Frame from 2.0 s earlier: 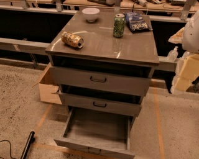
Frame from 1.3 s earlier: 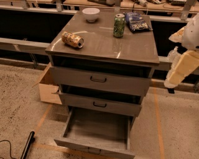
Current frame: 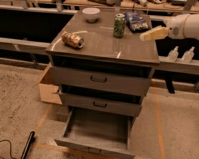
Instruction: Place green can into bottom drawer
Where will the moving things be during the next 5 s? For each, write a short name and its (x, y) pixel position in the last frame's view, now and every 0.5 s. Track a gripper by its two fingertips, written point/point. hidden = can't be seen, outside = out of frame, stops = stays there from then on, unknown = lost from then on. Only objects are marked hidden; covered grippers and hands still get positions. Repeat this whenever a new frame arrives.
robot gripper: (141, 38)/(164, 20) (136, 35)/(159, 19) (131, 33)/(154, 18) (126, 31)/(148, 17) (119, 32)/(141, 18) (114, 31)/(134, 18) (109, 29)/(127, 17) (110, 25)/(121, 18) (111, 23)/(115, 19) (113, 21)/(117, 17) (113, 20)/(117, 16)

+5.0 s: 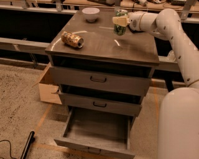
green can: (121, 22) (117, 24) (117, 25) (112, 31) (103, 43) (97, 53) (91, 67) (90, 70) (86, 83) (83, 97) (82, 104)
robot gripper: (113, 20)/(117, 16) (109, 22)/(113, 17) (109, 22)/(113, 17) (104, 27)/(108, 22) (95, 39)/(100, 33) (88, 50)/(93, 43) (82, 67)/(87, 57) (81, 70)/(86, 60) (77, 84)/(83, 74) (75, 99)/(80, 87) (74, 107)/(80, 95)

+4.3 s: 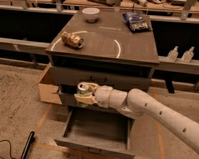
green can: (83, 94) (82, 102) (82, 109) (81, 116) (81, 121) (83, 123) (84, 125) (83, 125) (84, 124) (85, 124) (86, 125)
robot gripper: (75, 96)/(80, 85) (74, 104)/(80, 92) (74, 112)/(80, 100) (74, 120)/(80, 108) (75, 126)/(80, 113) (77, 128)/(81, 116) (78, 130)/(82, 118) (78, 130)/(82, 118) (79, 128)/(82, 118) (80, 129)/(83, 118) (81, 129)/(84, 119)

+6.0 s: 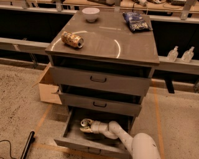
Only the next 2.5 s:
green can: (85, 125) (86, 125) (87, 125) (92, 125) (95, 123) (93, 122)
robot gripper: (80, 129)/(84, 119) (81, 129)/(85, 119) (82, 130)/(86, 119) (86, 132)/(91, 119) (90, 138)/(98, 116) (93, 136)/(99, 121)

